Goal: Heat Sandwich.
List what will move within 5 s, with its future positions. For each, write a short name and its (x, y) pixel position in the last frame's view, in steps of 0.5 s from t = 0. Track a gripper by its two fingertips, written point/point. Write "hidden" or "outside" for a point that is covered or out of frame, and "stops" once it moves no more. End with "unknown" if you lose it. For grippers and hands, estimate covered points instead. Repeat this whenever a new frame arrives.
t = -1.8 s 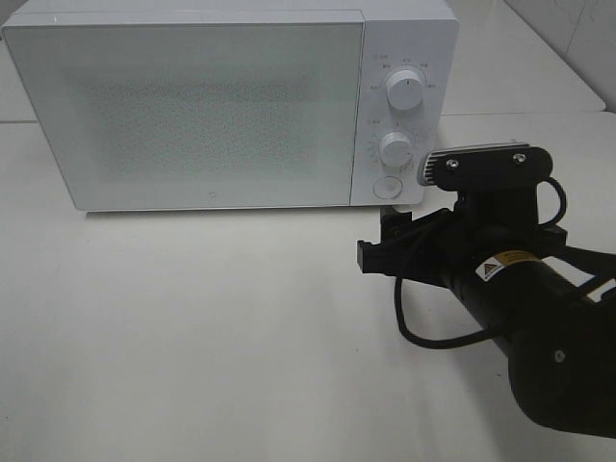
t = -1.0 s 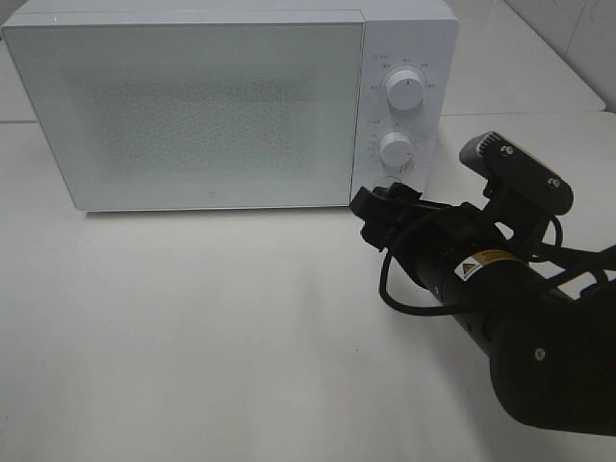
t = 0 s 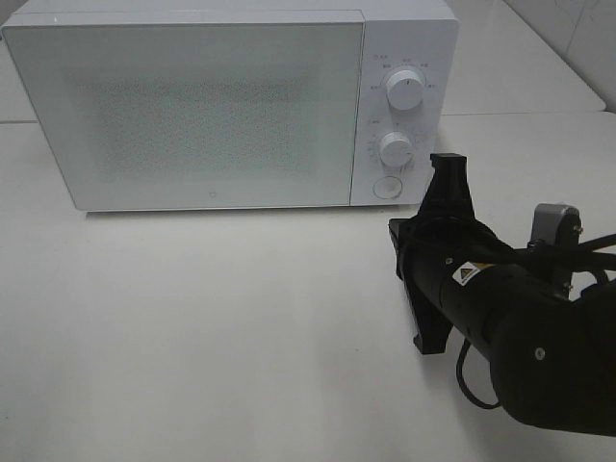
white microwave door: (197, 115) (197, 115) (197, 115) (197, 115) (197, 115) (197, 115) (197, 115) (197, 115) (197, 115) (183, 144) (126, 203)
right gripper: (406, 221)/(406, 233) (410, 214)/(410, 226) (406, 209)/(406, 220) (394, 196)/(394, 206) (391, 183)/(391, 192) (393, 181)/(393, 190) (392, 180)/(392, 189) (389, 181)/(389, 190) stops

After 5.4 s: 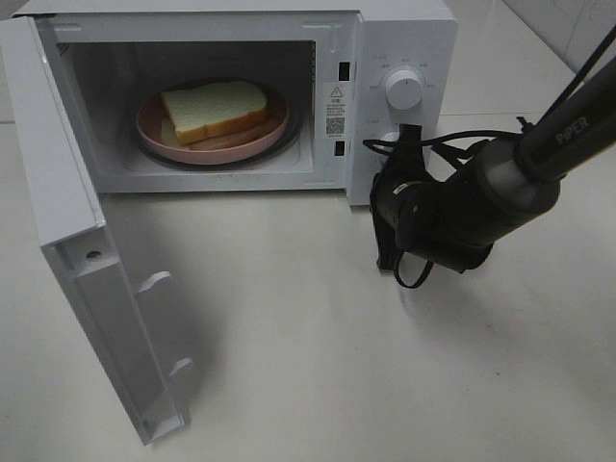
right gripper: (388, 180)/(388, 188) (383, 185)/(384, 193) (378, 191)/(380, 199) (373, 196)/(376, 204) (407, 239)/(403, 247) (427, 258)/(440, 276) (462, 284)/(474, 289) (487, 302)/(499, 298) (483, 302)/(500, 295) (432, 258)/(458, 249) (346, 220)/(370, 205)

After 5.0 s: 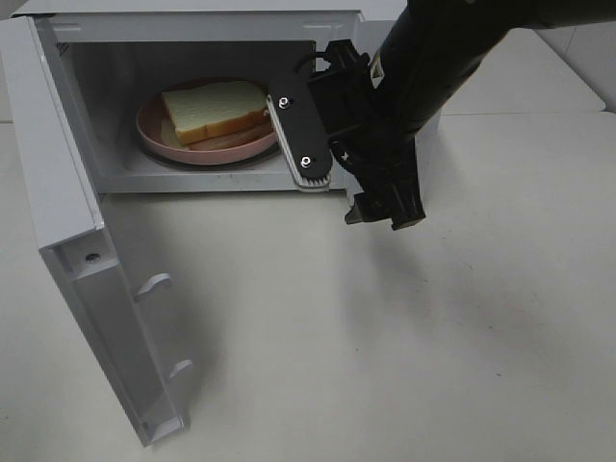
pink plate: (213, 122) (213, 122) (213, 122) (213, 122) (213, 122) (212, 121) (209, 118) (211, 123) (211, 129) (212, 135) (217, 136)
sandwich: (216, 115) (216, 115) (216, 115) (216, 115) (216, 115) (215, 113) (214, 111) (215, 115) (214, 120) (214, 126) (217, 129)
right gripper: (346, 220)/(370, 205) (301, 197)/(318, 173) (276, 191)/(290, 160) (253, 184)/(263, 147) (236, 176)/(242, 137) (228, 179)/(234, 138) (219, 179)/(225, 140) (219, 159)/(221, 147) (229, 161)/(228, 150) (239, 163)/(235, 152) (252, 173)/(248, 162)

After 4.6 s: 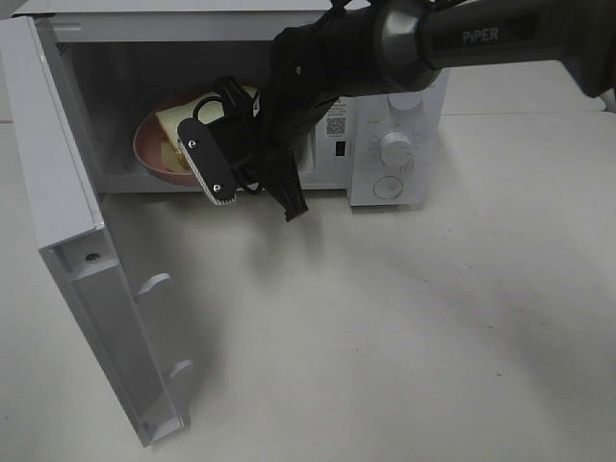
pink plate: (213, 137) (218, 135) (234, 145) (271, 167) (306, 177) (340, 189) (397, 199) (465, 206) (537, 198) (607, 176) (614, 169)
sandwich: (215, 128) (218, 129) (232, 141) (267, 163) (301, 173) (340, 185) (400, 195) (469, 202) (542, 194) (607, 167) hidden
right gripper: (244, 166)/(240, 155) (255, 176)/(251, 165) (275, 194)/(270, 183) (312, 224)/(307, 211) (350, 244)/(343, 231) (391, 271)/(382, 252) (449, 293)/(438, 269) (513, 309)/(502, 282) (572, 305)/(562, 277) outside outside

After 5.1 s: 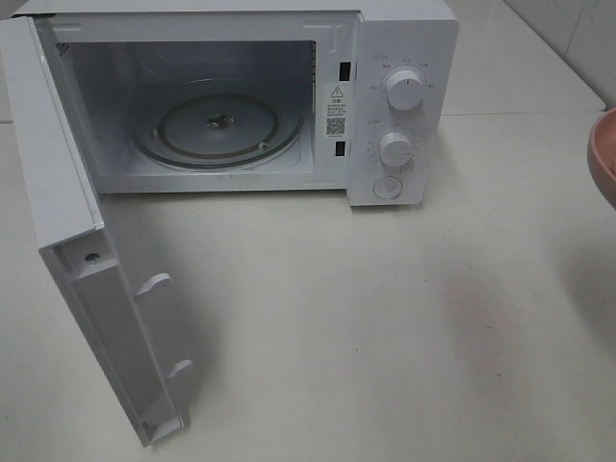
pink plate: (614, 168) hidden hidden hidden hidden (614, 321) stops
right gripper: outside outside outside outside outside (578, 316)/(593, 304) (558, 327)/(580, 310) (546, 347)/(585, 314) (551, 355)/(594, 318) (566, 354)/(607, 323) (575, 353)/(614, 325)

